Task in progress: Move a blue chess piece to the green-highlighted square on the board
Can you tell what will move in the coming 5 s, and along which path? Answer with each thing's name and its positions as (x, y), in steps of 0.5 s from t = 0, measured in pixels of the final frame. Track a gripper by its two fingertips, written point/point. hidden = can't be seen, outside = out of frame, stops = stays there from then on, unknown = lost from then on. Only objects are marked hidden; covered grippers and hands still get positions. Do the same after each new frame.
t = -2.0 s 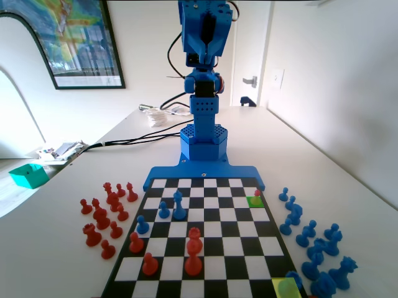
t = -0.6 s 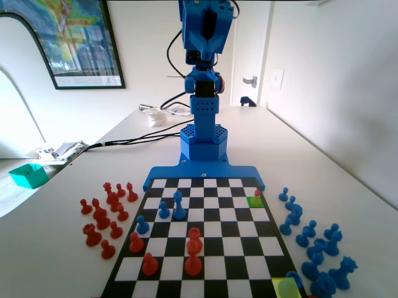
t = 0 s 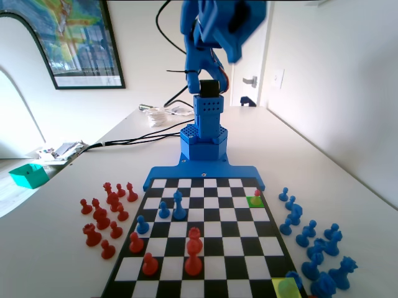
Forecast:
red pawn: (256, 198) (256, 198) (256, 198) (256, 198) (256, 198) (256, 198) (256, 198) (258, 197) (259, 193) (201, 171) (143, 153)
gripper: (234, 89)/(234, 89) (248, 148)/(248, 148) (256, 177)/(259, 182) (254, 190)/(258, 200) (255, 199)/(260, 209) (254, 203)/(258, 213) (254, 204)/(256, 209) (256, 203)/(257, 204) (258, 201)/(259, 202) (209, 181)/(208, 182) (154, 162)/(152, 163)

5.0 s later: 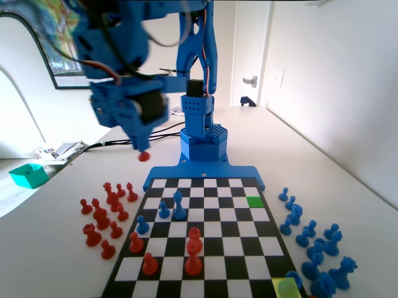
red pawn: (143, 153) (107, 152) (97, 170) (92, 186) (98, 196) stops
gripper: (154, 162)/(152, 163) (115, 156)/(113, 157) (103, 176)/(102, 176) (98, 193)/(96, 194) (101, 200)/(97, 202) (113, 192)/(104, 198) (115, 158)/(108, 163) (186, 176)/(182, 184) (252, 202)/(256, 214) (270, 251)/(279, 275) (281, 274)/outside

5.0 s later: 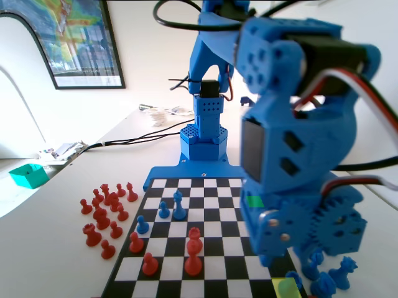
blue rook: (289, 285) (289, 285) (289, 285) hidden hidden hidden (257, 185) (251, 179) (250, 193) (252, 192) (254, 194)
gripper: (281, 274)/outside (299, 291)/outside (297, 293)/outside outside (290, 296)/outside (277, 263)/(279, 269) (255, 192)/(256, 195) (249, 184)/(250, 186) (250, 197)/(250, 200) stops

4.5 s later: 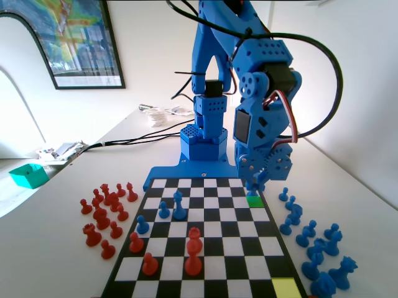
gripper: (252, 197)/(253, 199) (253, 198)/(253, 200) (254, 199)/(257, 210) (258, 185)/(261, 196) (237, 152)/(238, 157) (197, 118)/(196, 118) (189, 95)/(188, 94) (190, 83)/(190, 83) (200, 86)/(200, 86) (203, 82)/(203, 82) (203, 82)/(203, 82)

